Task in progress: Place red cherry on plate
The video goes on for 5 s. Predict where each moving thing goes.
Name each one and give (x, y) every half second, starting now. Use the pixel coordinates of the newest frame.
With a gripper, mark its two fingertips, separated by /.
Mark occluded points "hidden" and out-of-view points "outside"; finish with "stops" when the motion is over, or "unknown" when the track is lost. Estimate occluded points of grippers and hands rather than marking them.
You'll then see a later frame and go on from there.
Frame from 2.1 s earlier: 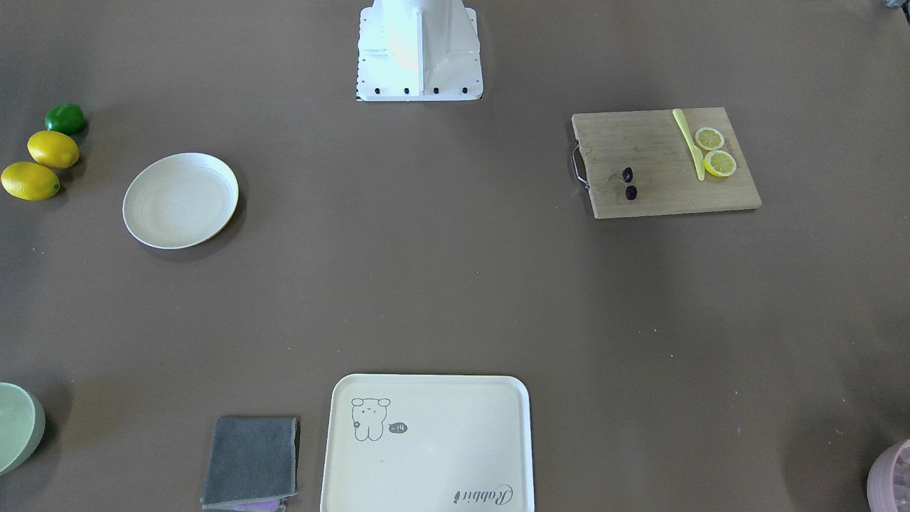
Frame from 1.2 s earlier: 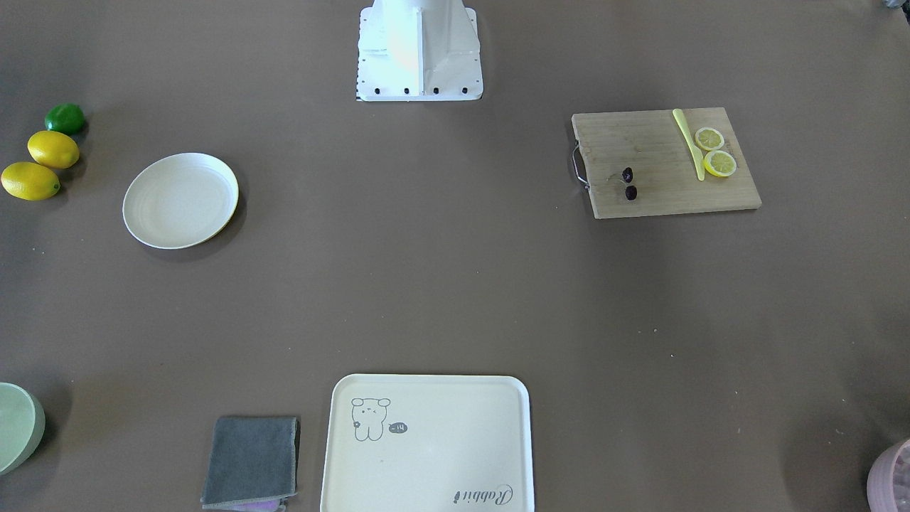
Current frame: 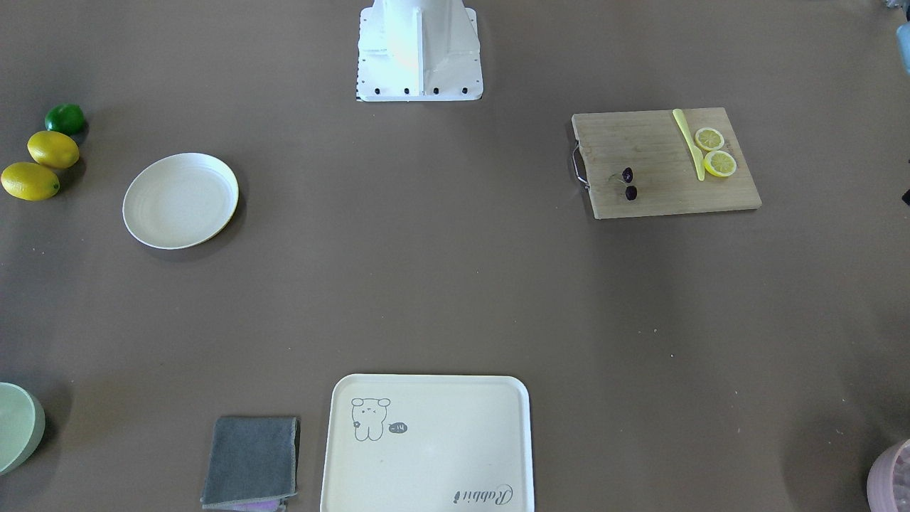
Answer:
round white plate: (181, 201) (181, 201) (180, 200) (177, 197) (175, 195) (210, 203) (249, 213) (305, 218) (369, 221) (419, 223) (419, 223)
robot's left gripper: outside (896, 229)/(840, 214) (881, 229)/(827, 214) (880, 229)/(827, 214) (881, 229)/(827, 213) (881, 229)/(828, 214) (881, 229)/(828, 214) (848, 229)/(799, 216) (775, 220)/(732, 209) (666, 200)/(626, 194) (640, 184)/(598, 184)
robot's right gripper: outside (61, 224)/(9, 231) (132, 198)/(87, 206) (145, 187)/(106, 193) (143, 200)/(122, 203) (144, 201)/(141, 201) (186, 210)/(184, 210) (298, 228)/(296, 228) (366, 213)/(361, 213) (380, 213)/(345, 215) (324, 247)/(276, 248)

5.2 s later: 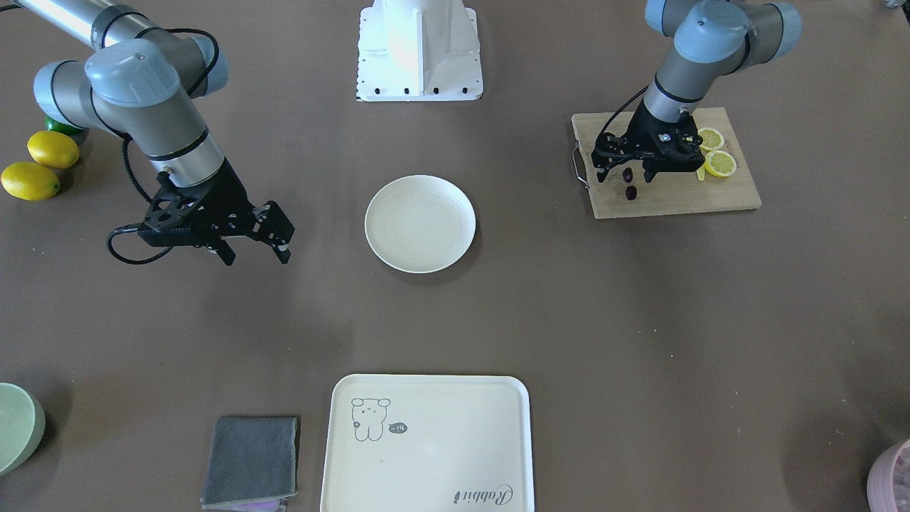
pair of dark red cherries: (628, 183) (628, 183) (628, 183) (628, 183) (628, 183) (628, 183) (606, 184) (577, 185) (549, 186) (494, 188) (457, 202)
robot's left gripper: (647, 181)/(603, 180) (652, 185)/(611, 184) (638, 186)/(616, 185) (642, 185)/(621, 184) (642, 186)/(623, 185) (639, 188)/(624, 187) (639, 190)/(630, 190) (621, 191)/(616, 190) (561, 190)/(557, 190) (498, 192)/(493, 192) (442, 202)/(437, 202)
robot's right gripper: (287, 260)/(237, 261) (230, 273)/(176, 276) (163, 282)/(105, 285) (143, 285)/(83, 288) (141, 285)/(80, 288) (140, 285)/(80, 288) (137, 286)/(77, 289) (102, 289)/(39, 292) outside outside outside

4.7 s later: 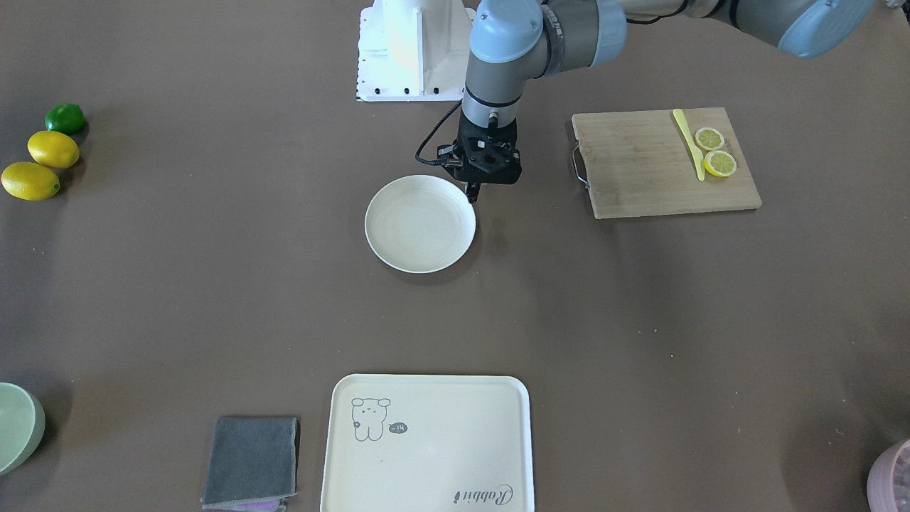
pair of dark red cherries: (472, 189) (449, 209) (427, 229) stops
robot's left gripper: (477, 193)/(473, 193) (432, 212)/(427, 211) (438, 227)/(418, 226) (502, 212)/(449, 208) (721, 202)/(650, 196) outside outside stops

